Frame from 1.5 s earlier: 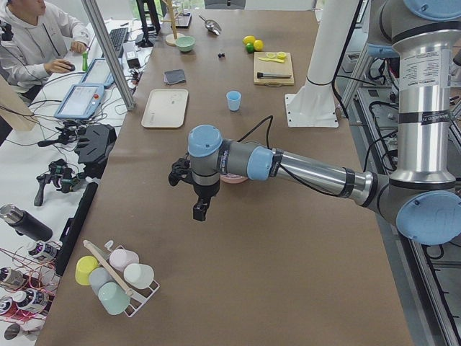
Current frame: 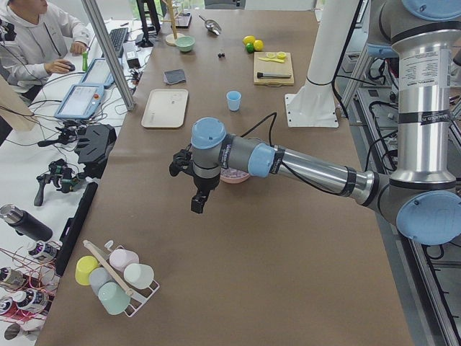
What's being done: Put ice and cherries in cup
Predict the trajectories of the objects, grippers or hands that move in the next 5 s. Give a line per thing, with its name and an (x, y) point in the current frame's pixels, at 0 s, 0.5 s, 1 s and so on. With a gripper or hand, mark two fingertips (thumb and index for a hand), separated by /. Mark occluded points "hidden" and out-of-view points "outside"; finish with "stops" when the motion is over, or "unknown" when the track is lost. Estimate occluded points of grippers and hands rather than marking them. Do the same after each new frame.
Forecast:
robot's left gripper: (200, 211)/(212, 190) (201, 186)/(212, 168) (213, 164)/(222, 147) (221, 157)/(229, 143) (231, 157)/(238, 145) (233, 162)/(241, 151) (232, 166)/(241, 156) (232, 165)/(240, 155) (232, 165)/(239, 156) (232, 164)/(238, 158) (235, 162)/(237, 159)

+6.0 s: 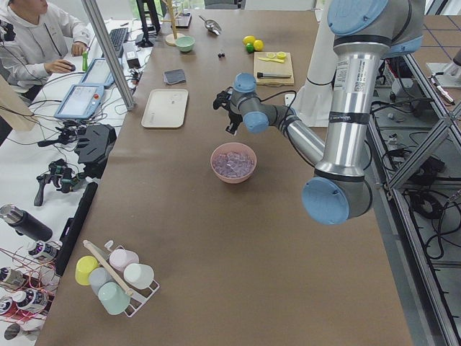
clear ice cube: (231, 133) (231, 114) (230, 95) hidden hidden hidden hidden hidden hidden hidden hidden
robot's left gripper: (232, 131)/(234, 128) (231, 103)/(232, 100) (230, 91)/(231, 88) (229, 89)/(230, 86) (229, 91)/(230, 88) (230, 97)/(234, 88) (226, 118)/(232, 109) (226, 150)/(235, 141) (227, 163)/(236, 154) (227, 166)/(236, 158) (227, 168)/(235, 161)

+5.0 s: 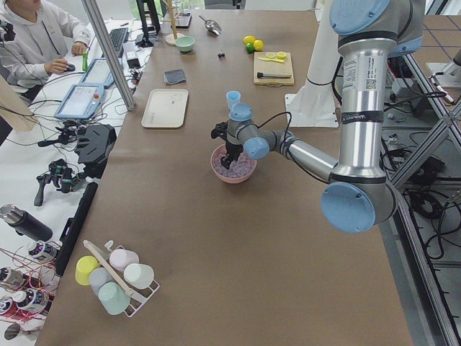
clear ice cube: (225, 167) (225, 167) (227, 165) (225, 147) (222, 125) (224, 111) (228, 100) (231, 92) hidden hidden hidden
hand on the left: (63, 72)/(68, 67) (59, 70)/(65, 65) (58, 69)/(62, 64) (55, 69)/(57, 64) (52, 68)/(51, 64) outside outside outside outside outside outside
hand on the right: (73, 53)/(76, 55) (73, 53)/(76, 55) (73, 54)/(76, 56) (68, 53)/(74, 55) (62, 53)/(71, 53) (58, 57)/(66, 57) (55, 63)/(61, 61) (53, 66)/(58, 65) stops
robot's left gripper: (227, 168)/(235, 161) (228, 169)/(235, 162) (230, 166)/(233, 163) (229, 156)/(233, 152) (225, 126)/(228, 122) (231, 98)/(233, 94) (233, 90)/(234, 86) (232, 91)/(233, 87) (230, 93)/(233, 83) (222, 111)/(228, 101) (218, 150)/(227, 140)

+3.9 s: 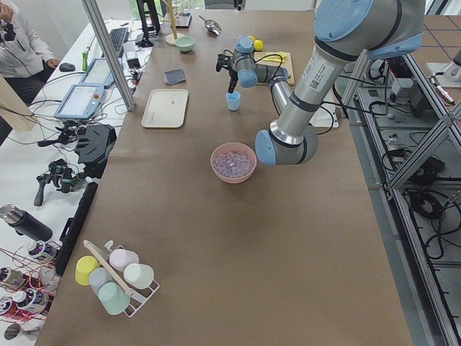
robot's left gripper: (231, 92)/(233, 84) (225, 105)/(230, 95) (217, 143)/(225, 133) (224, 168)/(232, 158) (227, 169)/(234, 159) (229, 168)/(235, 157) (232, 164)/(238, 156) (232, 167)/(237, 160) (231, 170)/(236, 163) stops

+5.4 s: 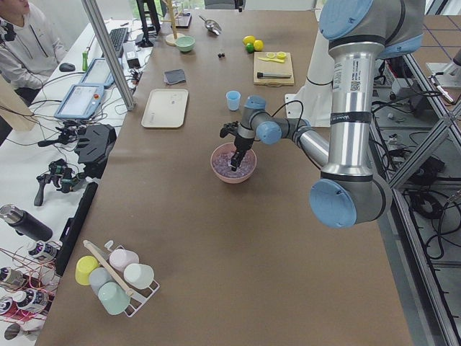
clear ice cube: (232, 172) (232, 172) (232, 172) (232, 172) (232, 172) (232, 172) (232, 167) (231, 156) (230, 145) (229, 117) (229, 100)
robot's left gripper: (233, 170)/(237, 166) (237, 155)/(237, 155) (234, 159)/(235, 158) (231, 165)/(236, 158) (232, 169)/(236, 164) (232, 171)/(236, 166) (232, 172)/(236, 167) (231, 169)/(233, 166) (229, 149)/(231, 146) (229, 113)/(230, 109) (224, 98)/(226, 95)
robot's right gripper: (242, 13)/(238, 10) (242, 13)/(239, 11) (242, 13)/(239, 11) (243, 14)/(239, 11) (243, 14)/(239, 11) (243, 14)/(239, 11) (243, 14)/(240, 11) (243, 14)/(240, 11) (242, 14)/(239, 11) (236, 16)/(233, 13) (228, 28)/(225, 24)

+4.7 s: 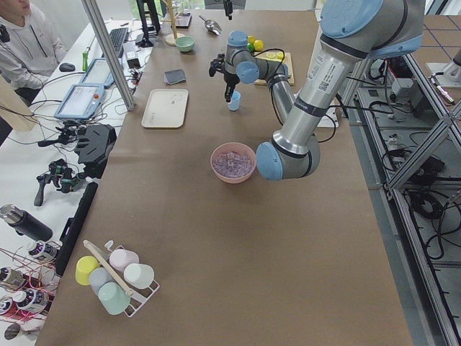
clear ice cube: (229, 102) (230, 98) (230, 94) (230, 92) hidden hidden hidden hidden hidden hidden hidden
robot's left gripper: (228, 102)/(230, 99) (223, 96)/(224, 92) (229, 92)/(230, 88) (230, 91)/(231, 87) (230, 92)/(231, 88) (230, 93)/(231, 87) (230, 94)/(232, 85) (230, 94)/(232, 84) (227, 105)/(230, 96) (222, 128)/(227, 118) (220, 137)/(226, 127)
robot's right gripper: (232, 21)/(229, 17) (227, 34)/(224, 29) (229, 40)/(225, 34) (230, 42)/(226, 36) (231, 46)/(226, 40) (226, 51)/(222, 45) (225, 53)/(222, 48) (223, 52)/(223, 51) (222, 52)/(222, 52) (228, 67)/(228, 67) (235, 83)/(235, 83)

